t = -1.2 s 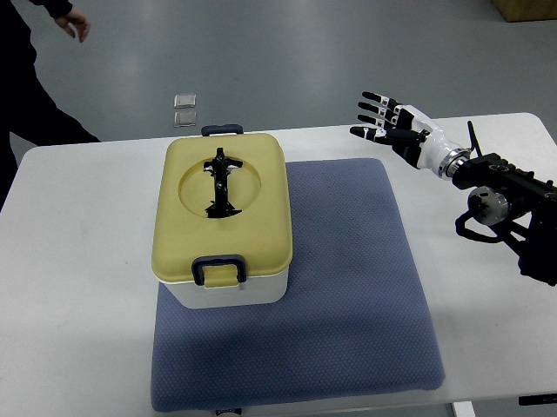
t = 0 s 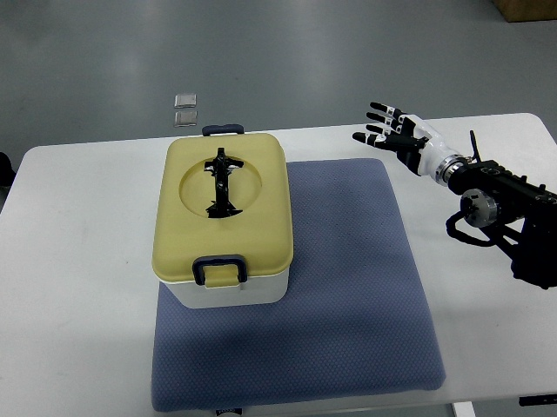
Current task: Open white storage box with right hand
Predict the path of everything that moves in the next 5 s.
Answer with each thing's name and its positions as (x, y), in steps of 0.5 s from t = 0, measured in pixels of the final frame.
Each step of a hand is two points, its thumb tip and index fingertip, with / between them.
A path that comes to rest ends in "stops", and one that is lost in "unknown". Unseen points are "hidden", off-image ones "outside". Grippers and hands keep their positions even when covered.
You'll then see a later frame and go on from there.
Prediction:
yellow box lid with black handle: (223, 207) (223, 207) (223, 207) (223, 207) (223, 207) (223, 207) (223, 207) (221, 206) (215, 200) (207, 177) (220, 120)
white and black robot hand: (353, 136)/(366, 127) (349, 123)/(361, 113) (326, 103)/(338, 76) (295, 117)/(282, 80) (265, 156)/(212, 118) (240, 186)/(162, 155) (229, 195)/(166, 183) (228, 191)/(196, 195) (223, 179)/(204, 187) (217, 147)/(195, 155) (242, 80)/(217, 85)

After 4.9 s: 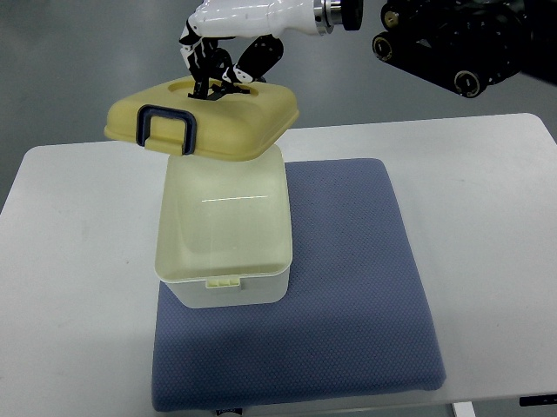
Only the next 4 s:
yellow box lid with black handle: (204, 118) (287, 126) (371, 133) (394, 159) (377, 196) (371, 204) stops
white and black robot hand: (226, 77)/(201, 83) (307, 90)/(285, 92) (389, 103)/(368, 101) (410, 133)/(391, 130) (391, 175)/(374, 172) (385, 183)/(365, 180) (384, 162)/(359, 121) (358, 55)/(365, 43) (359, 87)/(364, 80)

